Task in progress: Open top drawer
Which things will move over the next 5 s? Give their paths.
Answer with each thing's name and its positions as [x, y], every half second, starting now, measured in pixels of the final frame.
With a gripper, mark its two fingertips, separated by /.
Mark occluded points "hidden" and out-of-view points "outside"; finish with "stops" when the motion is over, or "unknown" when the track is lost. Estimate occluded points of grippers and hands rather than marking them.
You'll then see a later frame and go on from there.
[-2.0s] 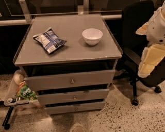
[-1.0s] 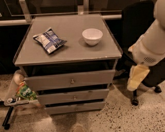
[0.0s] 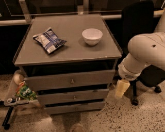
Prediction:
robot gripper: [118, 98]/[117, 94] [111, 97]/[111, 93] [101, 93]/[101, 90] [96, 92]/[96, 89] [94, 92]/[94, 88] [92, 93]/[92, 90] [92, 95]/[92, 92] [92, 95]/[92, 92] [92, 94]/[92, 91] stops

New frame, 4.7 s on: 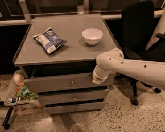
grey top drawer: [71, 78] [71, 78] [71, 79] [71, 80] [71, 81] [71, 81] [71, 82] [71, 83] [71, 84] [71, 84] [71, 86]
robot gripper: [93, 94]/[93, 91] [93, 94]/[93, 91] [94, 95]/[94, 91] [94, 95]/[94, 92] [94, 96]/[94, 93] [95, 97]/[95, 94] [95, 98]/[95, 95] [96, 100]/[96, 97] [96, 101]/[96, 98] [96, 102]/[96, 98] [97, 104]/[97, 100]

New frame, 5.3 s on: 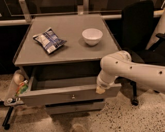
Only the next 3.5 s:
grey top drawer: [71, 86] [71, 87] [71, 87] [71, 88] [71, 89] [71, 90] [71, 92] [71, 92]
robot gripper: [97, 103]/[97, 100] [97, 105]/[97, 102] [97, 106]/[97, 102] [98, 107]/[98, 103] [98, 108]/[98, 105] [99, 109]/[99, 106] [100, 112]/[100, 108] [100, 113]/[100, 109]

